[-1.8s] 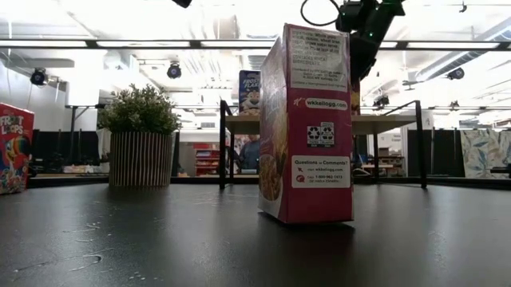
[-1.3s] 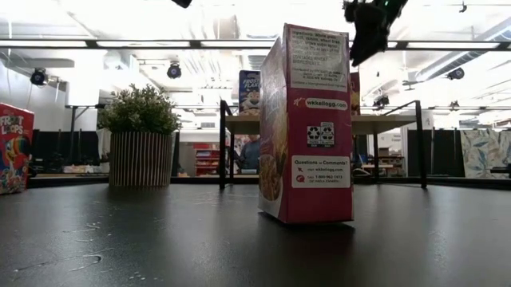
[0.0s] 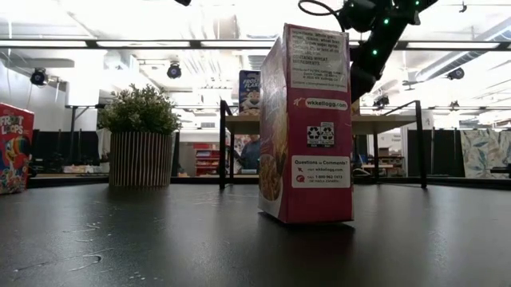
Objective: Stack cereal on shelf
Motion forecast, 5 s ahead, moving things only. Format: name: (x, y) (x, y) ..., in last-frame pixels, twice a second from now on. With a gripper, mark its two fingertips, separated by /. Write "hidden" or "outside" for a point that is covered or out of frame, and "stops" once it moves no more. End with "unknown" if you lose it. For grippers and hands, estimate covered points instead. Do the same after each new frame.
left gripper: (184, 6)/(188, 5) (184, 6)/(188, 5) (184, 6)/(188, 5) (184, 6)/(188, 5) (184, 7)/(187, 7) (182, 13)/(186, 12) (178, 14)/(183, 14) (177, 14)/(182, 14) (168, 14)/(173, 14) (153, 6)/(159, 6) outside
right gripper: (345, 103)/(342, 97) (344, 99)/(341, 94) (343, 95)/(340, 91) (343, 95)/(340, 91) (342, 85)/(346, 81) (357, 57)/(373, 57) (387, 44)/(404, 52) (395, 52)/(410, 57) (393, 53)/(415, 46) outside (275, 24)/(307, 32)

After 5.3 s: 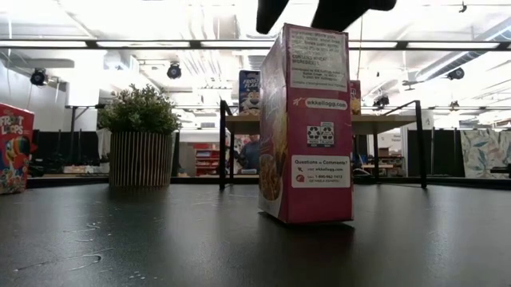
purple Raisin Bran box: (306, 126) (305, 128) (306, 127) (305, 127) (305, 127) (312, 125) (310, 126) (309, 127) (309, 127) (305, 127) (307, 55)
right gripper: (262, 33)/(315, 37) (265, 45)/(321, 45) (267, 37)/(322, 39) (261, 34)/(320, 38) (249, 26)/(312, 33) (261, 43)/(323, 42) (258, 34)/(319, 38) (263, 44)/(325, 49) (261, 71)/(334, 74) (269, 76)/(319, 80) outside

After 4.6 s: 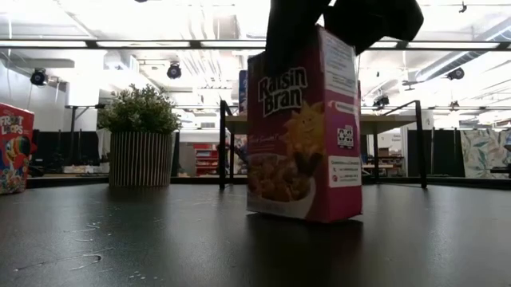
purple Raisin Bran box: (303, 127) (308, 37) (323, 1) (341, 32) (348, 73) (349, 94) stops
right gripper: (271, 76)/(315, 80) outside outside (344, 34)/(349, 34) (346, 57)/(350, 57) (347, 81)/(351, 80) (346, 81)/(352, 79) (344, 71)/(346, 66) (342, 55)/(339, 48) (346, 59)/(345, 53) (353, 75)/(355, 72)

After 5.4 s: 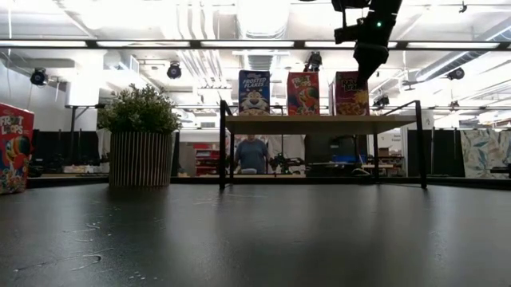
left gripper: outside outside outside outside outside outside outside (86, 72)/(96, 71) (31, 87)/(53, 87) (9, 102)/(39, 110) (4, 107)/(30, 118)
right gripper: (359, 88)/(363, 87) (353, 89)/(356, 88) (347, 89)/(350, 88) (344, 89)/(347, 88) (342, 84)/(345, 84) (333, 59)/(336, 61) (325, 33)/(327, 37) (328, 34)/(331, 38) (327, 37)/(330, 41) (328, 41)/(330, 45) (328, 44)/(332, 48)

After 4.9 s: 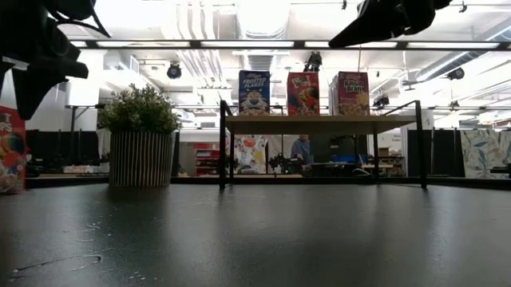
red Froot Loops box: (5, 149) (5, 149) (3, 150) (2, 150) (2, 150) (2, 150) (2, 150) (2, 150) (2, 150) (2, 150) (19, 161)
left gripper: (0, 108)/(26, 119) (15, 105)/(42, 117) (31, 99)/(58, 110) (55, 94)/(79, 102) (92, 97)/(108, 101) (133, 86)/(140, 90) (151, 68)/(155, 71) (52, 97)/(58, 100) (7, 108)/(9, 111) (10, 103)/(14, 106) (74, 80)/(80, 82)

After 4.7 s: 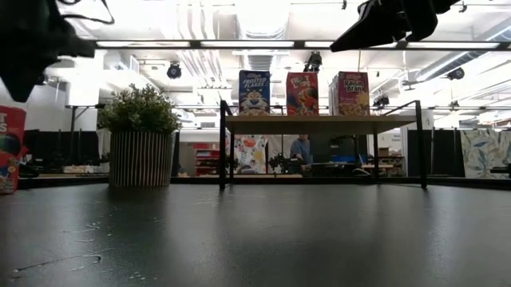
red Froot Loops box: (2, 150) (34, 171) (47, 179) (48, 179) (100, 180) (197, 181) (218, 181) (218, 181) (218, 181) (204, 180) (186, 180)
left gripper: (16, 100)/(23, 102) (124, 63)/(129, 64) (131, 82)/(135, 83) (82, 140)/(88, 141) (124, 163)/(131, 165) (248, 90)/(252, 91) (249, 74)/(253, 75) (214, 107)/(219, 108) (179, 147)/(185, 148) (165, 163)/(171, 162) (155, 174)/(162, 171)
right gripper: (330, 48)/(333, 52) (330, 49)/(334, 53) (331, 49)/(334, 53) (331, 49)/(334, 53) (331, 49)/(334, 53) (332, 52)/(336, 56) (336, 45)/(339, 49) (321, 80)/(325, 85) (302, 127)/(306, 132) (290, 127)/(294, 133) (280, 116)/(284, 122)

